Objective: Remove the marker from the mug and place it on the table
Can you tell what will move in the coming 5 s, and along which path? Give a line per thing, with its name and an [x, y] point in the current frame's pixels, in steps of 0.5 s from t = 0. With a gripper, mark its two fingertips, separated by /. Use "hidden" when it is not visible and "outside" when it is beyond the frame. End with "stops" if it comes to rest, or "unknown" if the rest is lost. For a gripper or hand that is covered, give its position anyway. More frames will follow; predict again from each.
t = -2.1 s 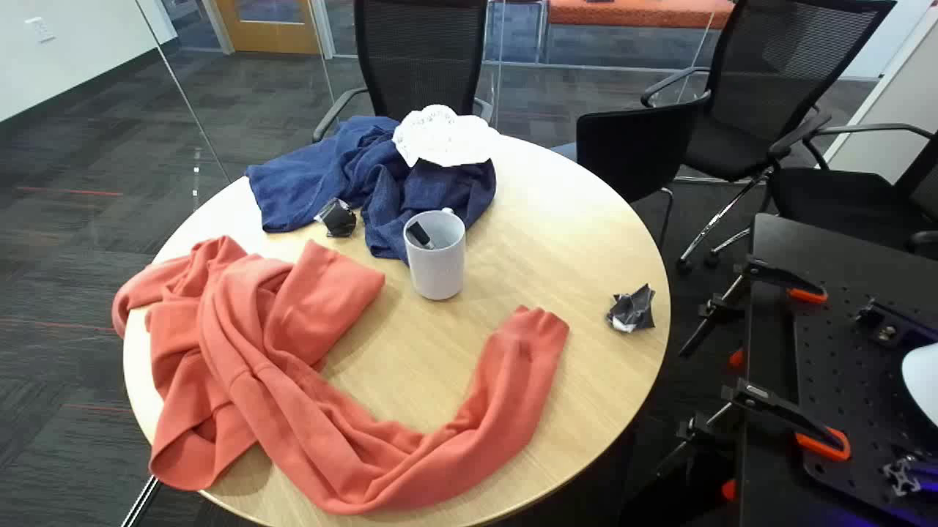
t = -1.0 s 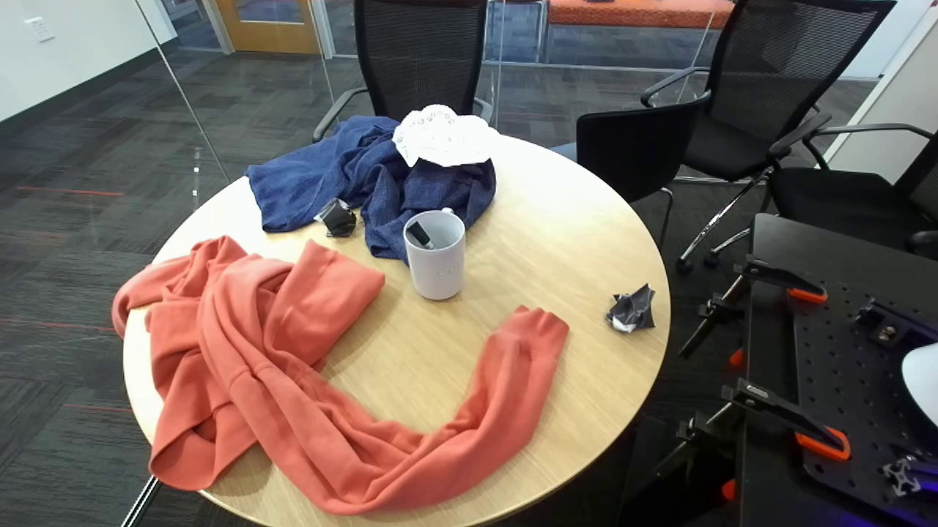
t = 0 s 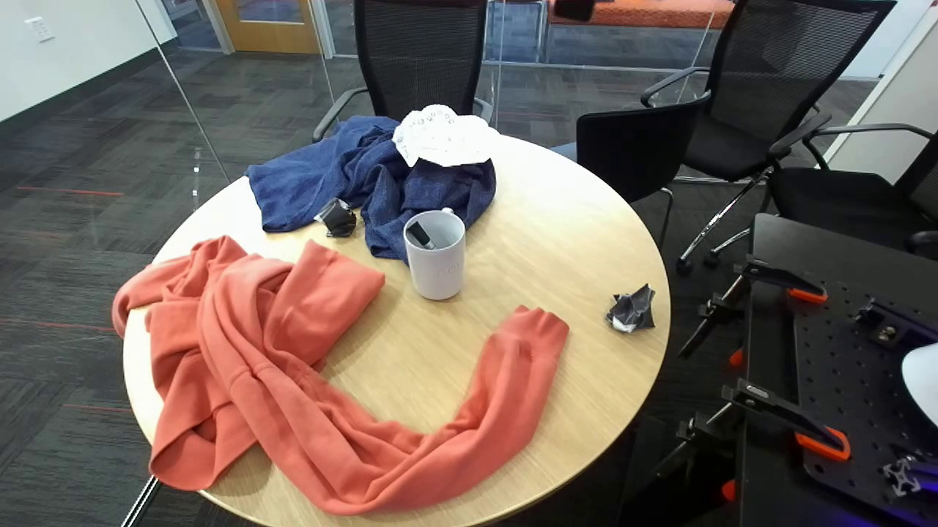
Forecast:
gripper: outside/[568, 14] [537, 47]/[499, 93] [527, 68]/[489, 113] [501, 76]/[462, 119] [480, 127]/[443, 166] [470, 165]/[436, 204] [452, 180]/[420, 218] [441, 199]/[424, 220] [442, 205]/[426, 224] [439, 220]/[427, 233] [436, 227]/[424, 241]

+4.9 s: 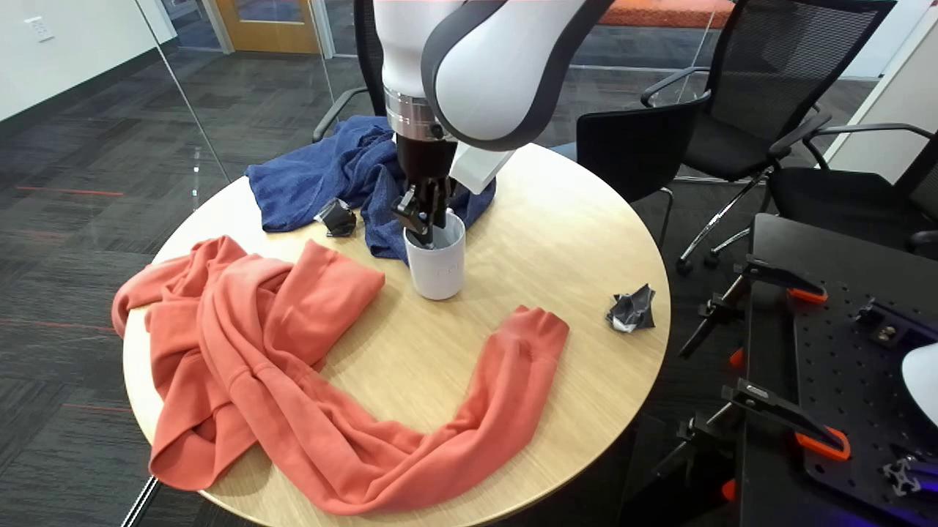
black-capped marker: [429, 253] [429, 253] [429, 253] [427, 251] [420, 209] [443, 157] [481, 151] [518, 173] [552, 198] [585, 222] [585, 241]
gripper: [437, 225]/[425, 239] [431, 228]/[419, 244] [426, 232]/[417, 246] [421, 230]/[414, 238] [407, 187]/[400, 196] [422, 123]/[413, 132] [465, 114]/[455, 123] [517, 142]/[509, 151] [555, 171]/[549, 181] [577, 209]/[573, 218] [577, 218]/[571, 234]

